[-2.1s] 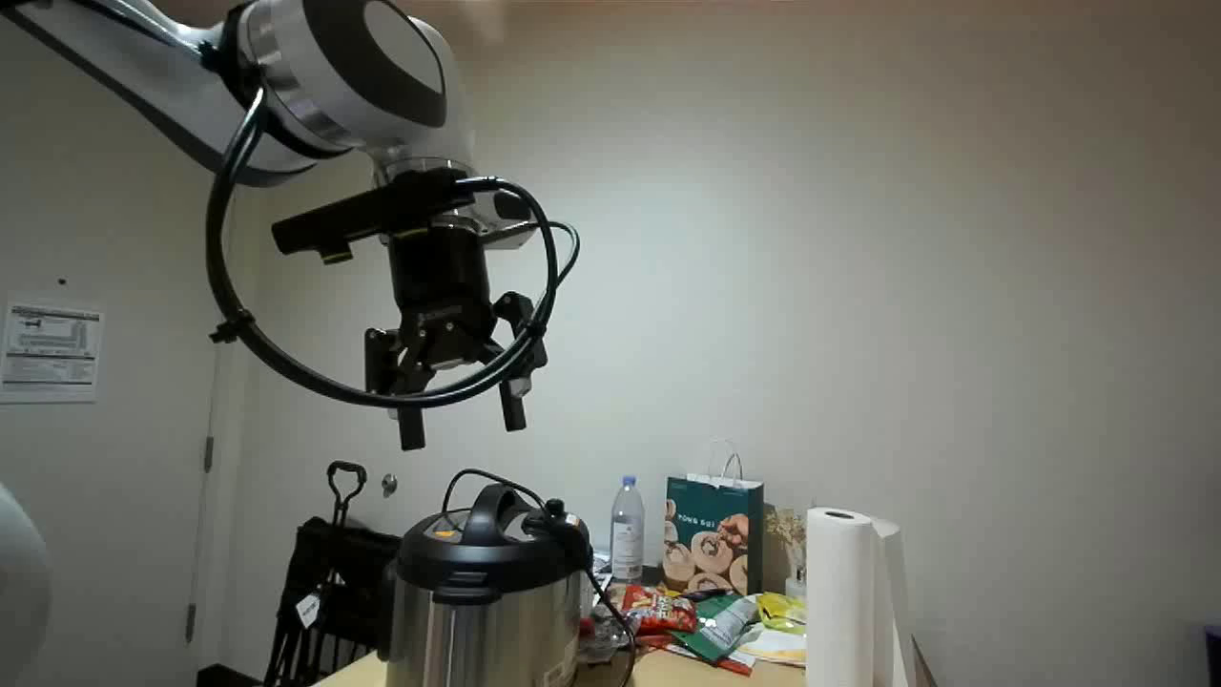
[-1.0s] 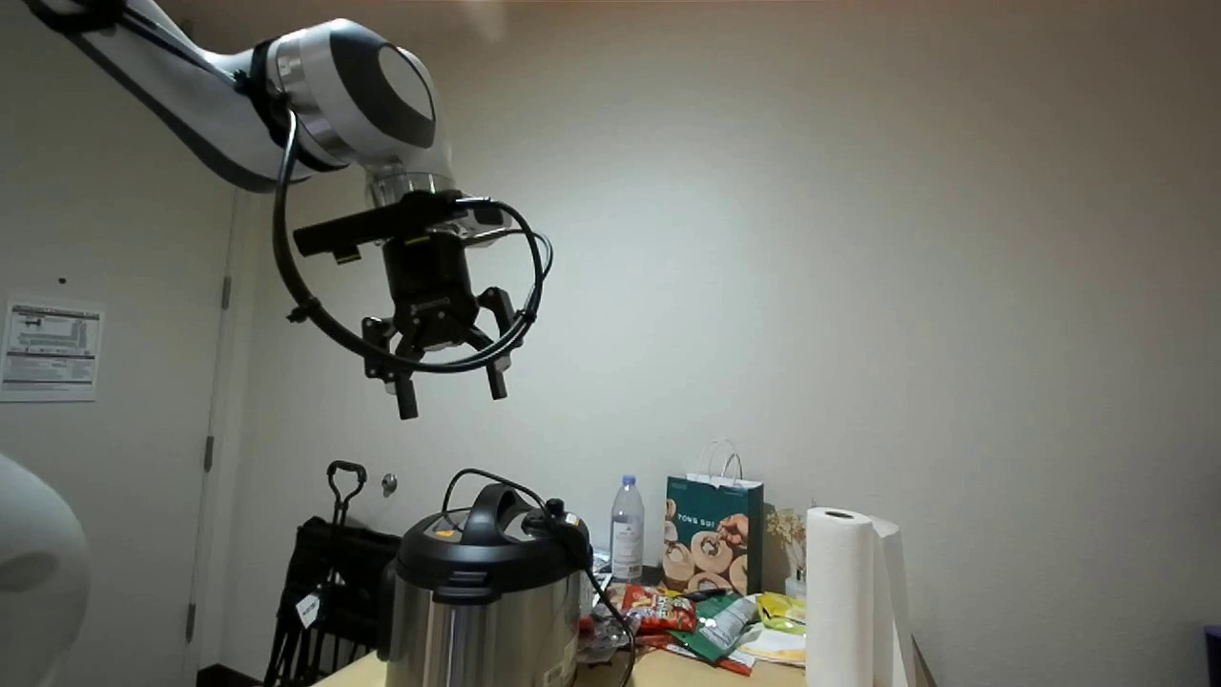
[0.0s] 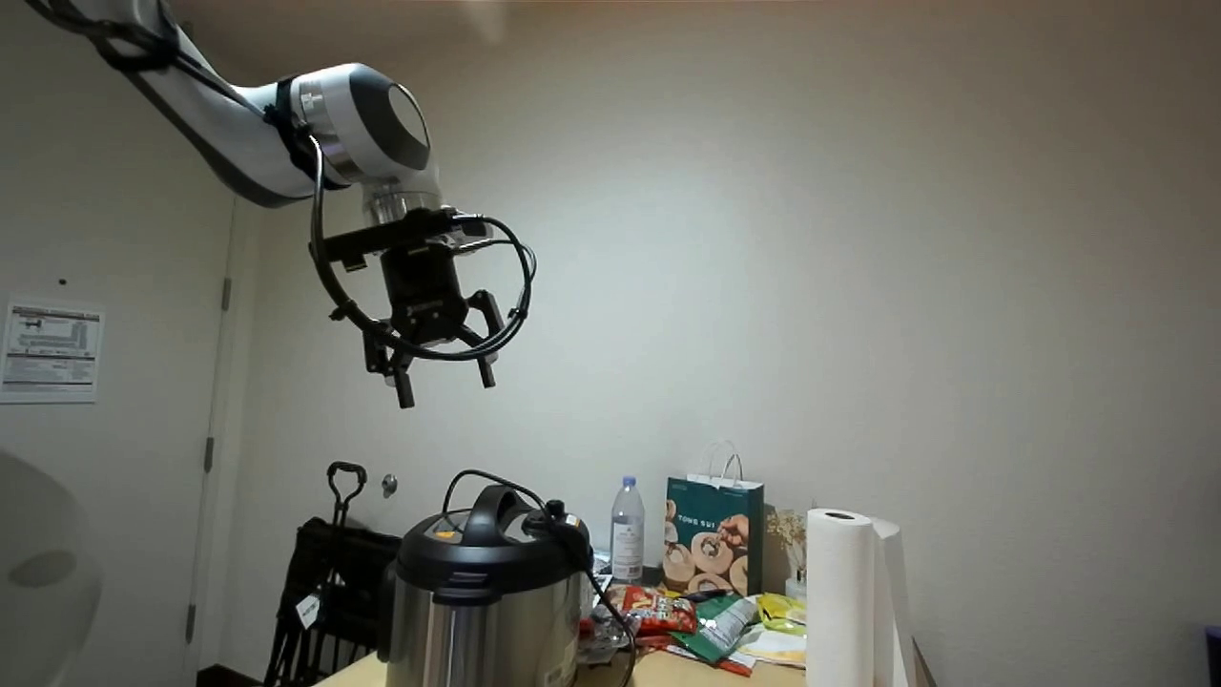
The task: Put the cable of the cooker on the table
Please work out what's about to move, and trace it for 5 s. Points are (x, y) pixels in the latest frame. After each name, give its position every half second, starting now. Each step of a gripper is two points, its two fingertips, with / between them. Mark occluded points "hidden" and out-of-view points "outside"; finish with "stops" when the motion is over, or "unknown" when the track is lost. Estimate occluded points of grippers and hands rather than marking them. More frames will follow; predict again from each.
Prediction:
gripper: (487, 387)/(413, 406) (536, 379)/(469, 406) (539, 385)/(475, 411) (531, 380)/(472, 406) (519, 385)/(471, 410) (520, 388)/(472, 413) (522, 447)/(468, 458) (529, 457)/(477, 467) (533, 467)/(488, 479) (535, 477)/(493, 488) (536, 490)/(506, 496)

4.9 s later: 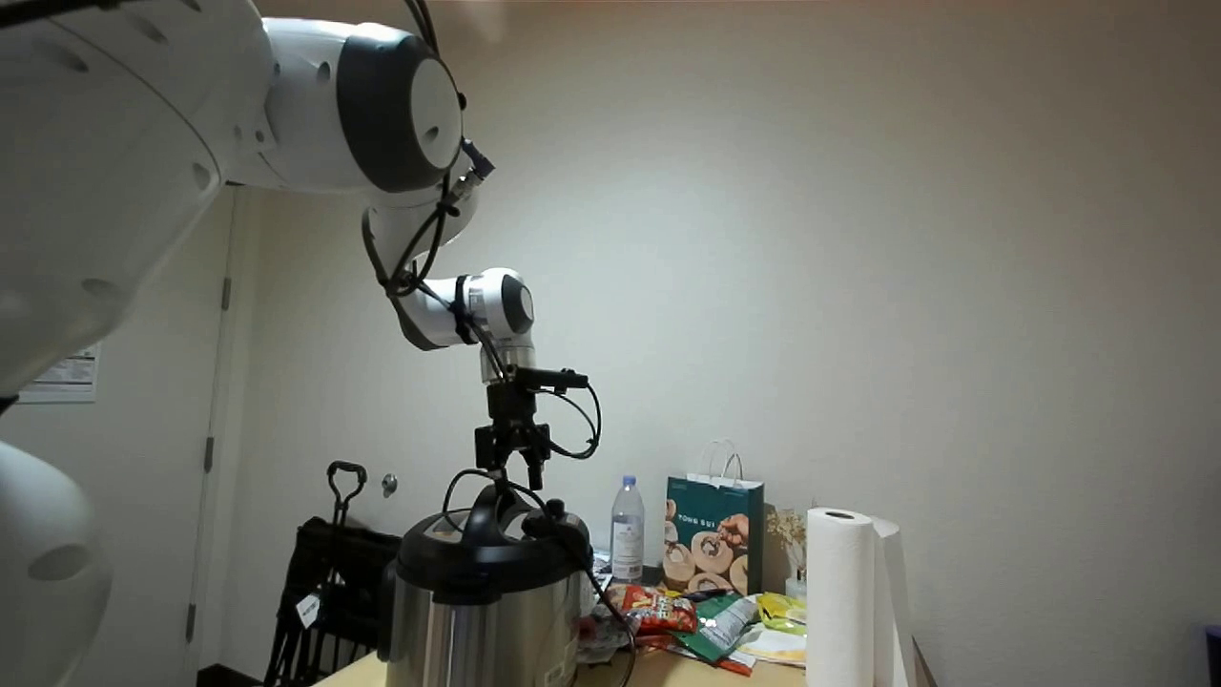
black power cable: (561, 540) (561, 540) (567, 535) (579, 539) (597, 564) (613, 575) (646, 596) (644, 602) (648, 613) (658, 616) (720, 673)
gripper: (536, 490)/(504, 497) (528, 496)/(516, 498) (535, 483)/(531, 483) (562, 476)/(557, 477) (575, 496)/(569, 497) (608, 496)/(602, 497) (647, 541)/(640, 541) (642, 547)/(636, 548) (641, 596)/(636, 596) (645, 601)/(641, 601) (718, 685)/(714, 685)

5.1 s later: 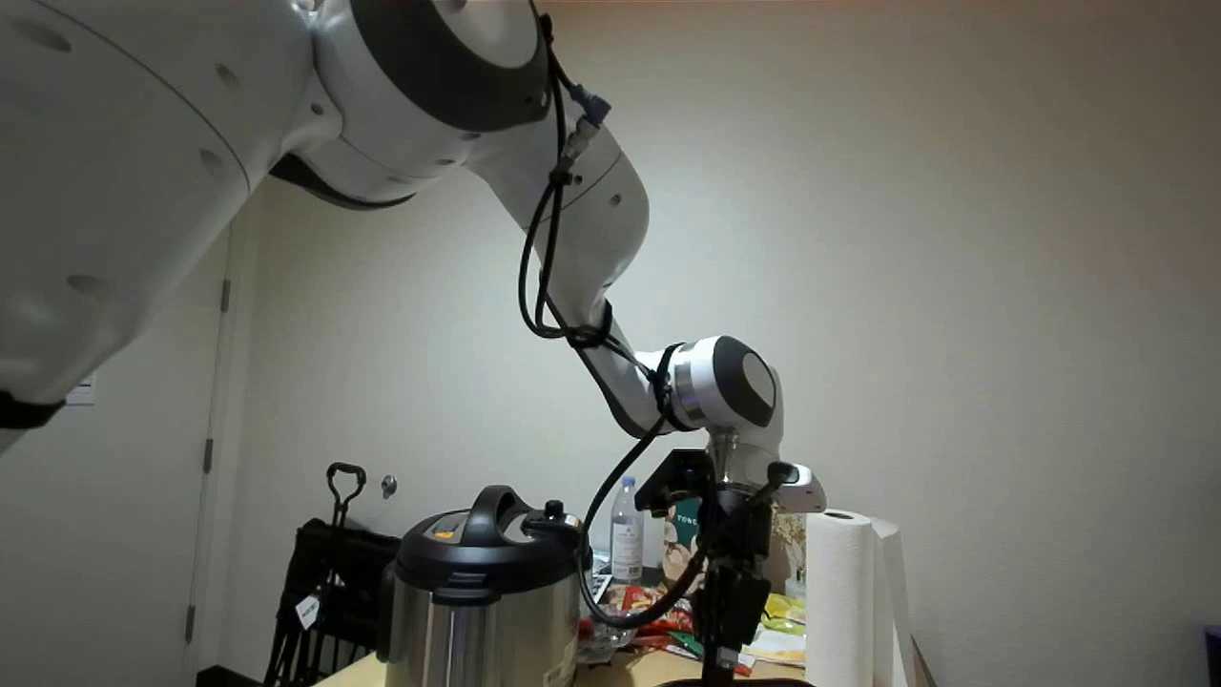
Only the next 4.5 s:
black power cable: (729, 681) (747, 670) (766, 658) (799, 645) (832, 631) (864, 617) (826, 610) (757, 610) (767, 618) (776, 626)
gripper: outside outside (688, 664)/(688, 665) (776, 637)/(778, 638) (782, 634)/(785, 635) (831, 600)/(836, 599) (776, 589)/(780, 589) (718, 592)/(721, 592) (724, 615)/(735, 620) (737, 602)/(760, 616)

